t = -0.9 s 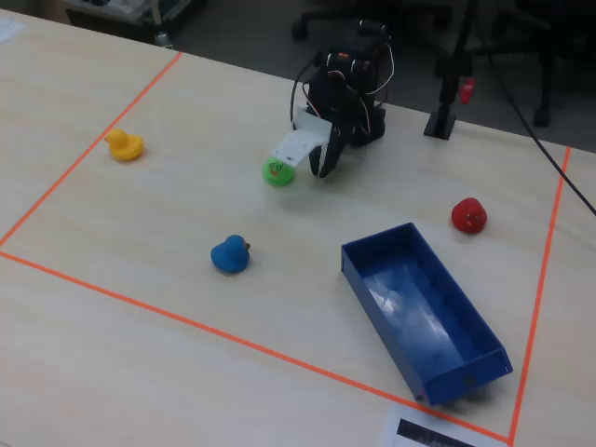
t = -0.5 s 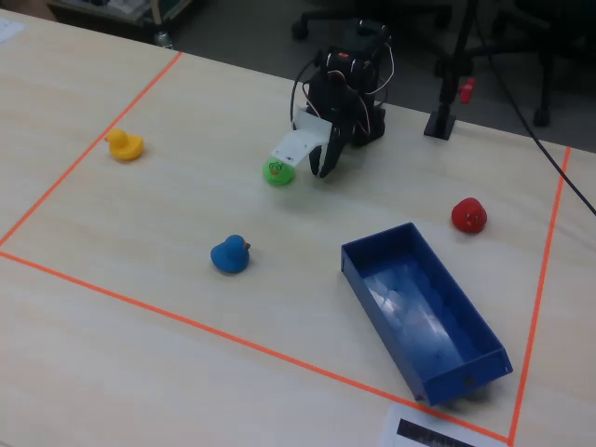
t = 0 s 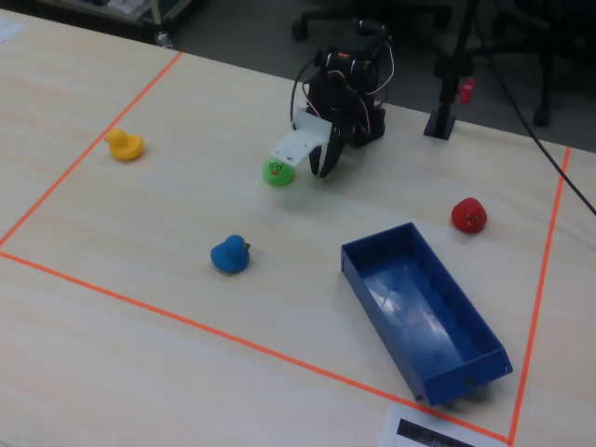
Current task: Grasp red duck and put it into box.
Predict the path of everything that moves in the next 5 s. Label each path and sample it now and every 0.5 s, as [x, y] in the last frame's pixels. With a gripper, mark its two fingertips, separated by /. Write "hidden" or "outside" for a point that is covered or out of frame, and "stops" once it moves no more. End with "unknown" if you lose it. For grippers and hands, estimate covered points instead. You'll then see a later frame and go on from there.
red duck: [469, 215] [469, 215] [469, 215] [469, 215] [469, 215] [469, 215] [469, 215] [469, 215] [469, 215] [454, 183] [426, 217]
black gripper: [315, 174]/[322, 177] [315, 174]/[322, 177] [315, 174]/[322, 177] [313, 174]/[321, 176] [315, 168]/[326, 172] [357, 153]/[388, 161] [429, 152]/[477, 156] [458, 199]/[508, 198] [452, 213]/[493, 217] [441, 183]/[463, 190] [412, 217]/[433, 224]

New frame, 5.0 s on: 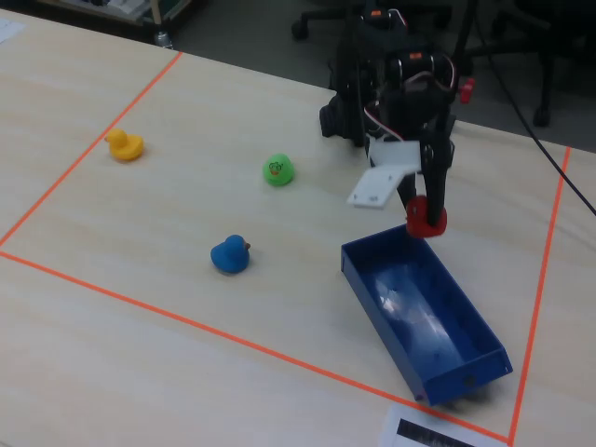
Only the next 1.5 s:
red duck: [426, 217] [423, 295] [408, 298] [394, 301]
black gripper: [412, 217]/[433, 224] [413, 270]/[446, 281] [376, 222]/[398, 229] [339, 174]/[350, 177]

